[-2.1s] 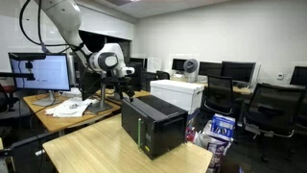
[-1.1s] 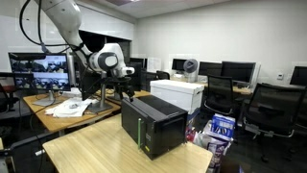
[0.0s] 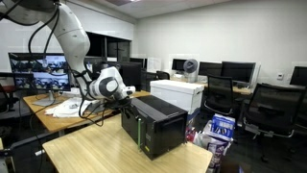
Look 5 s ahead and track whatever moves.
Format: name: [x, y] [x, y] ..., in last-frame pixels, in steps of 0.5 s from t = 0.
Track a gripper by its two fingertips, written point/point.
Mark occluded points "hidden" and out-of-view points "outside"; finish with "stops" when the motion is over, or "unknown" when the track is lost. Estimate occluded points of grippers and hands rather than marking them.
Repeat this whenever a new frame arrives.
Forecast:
gripper: [138, 120]/[129, 118] [135, 128]/[127, 125] [134, 134]/[128, 131] [138, 138]/[131, 133] [143, 136]/[137, 132] [144, 142]/[141, 140] [143, 141]/[141, 140] [140, 141]/[138, 140] [134, 141]/[132, 140] [124, 139]/[123, 138] [124, 139]/[123, 138]

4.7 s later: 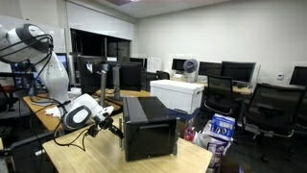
black microwave: [149, 128] [148, 128] [147, 128] [148, 128] [148, 128] [148, 128] [148, 128] [147, 128] [144, 128] stops
gripper: [124, 139]/[123, 138] [123, 139]/[122, 138] [116, 139]/[113, 138] [119, 134]/[114, 134] [116, 130]/[110, 131] [115, 126]/[108, 128] [115, 123]/[108, 123] [119, 115]/[112, 114] [124, 108]/[117, 106] [123, 108]/[117, 106] [127, 109]/[120, 107]

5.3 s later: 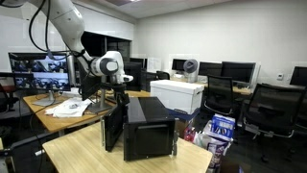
black microwave: [142, 128] [142, 128] [142, 128] [142, 128] [142, 128] [142, 128] [141, 128] [138, 127] stops
gripper: [126, 109]/[120, 107] [130, 103]/[123, 100] [128, 97]/[119, 94] [127, 98]/[120, 96] [125, 101]/[123, 100] [118, 115]/[118, 115] [113, 113]/[113, 113] [107, 109]/[107, 109] [106, 111]/[106, 111] [106, 111]/[106, 111] [103, 106]/[103, 106]

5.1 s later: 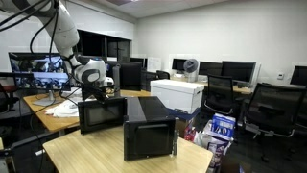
black microwave: [136, 126] [136, 126] [137, 126] [138, 126] [140, 127] [142, 127] [143, 127] [144, 127] [145, 128] stops
gripper: [102, 105]/[102, 105] [113, 109]/[113, 109] [128, 114]/[128, 114] [129, 115]/[129, 115] [134, 119]/[134, 119] [138, 122]/[137, 122] [139, 123]/[139, 123] [140, 123]/[140, 123] [143, 124]/[143, 124] [146, 125]/[146, 125] [147, 125]/[147, 125]

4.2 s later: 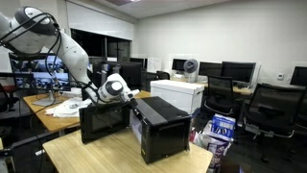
gripper: [145, 124]/[145, 124] [147, 125]/[147, 125] [146, 126]/[144, 125] [136, 128]/[129, 126] [125, 133]/[118, 130] [119, 143]/[111, 141] [127, 150]/[120, 147] [130, 147]/[124, 144] [135, 167]/[129, 164] outside outside

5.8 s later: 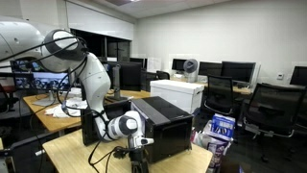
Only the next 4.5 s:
white and green food bag: hidden hidden hidden hidden hidden hidden [144, 171] [145, 171] [146, 167] [141, 162]
gripper: outside outside outside outside outside outside outside [144, 170]/[143, 170] [142, 159]/[141, 160] [137, 151]/[136, 152]

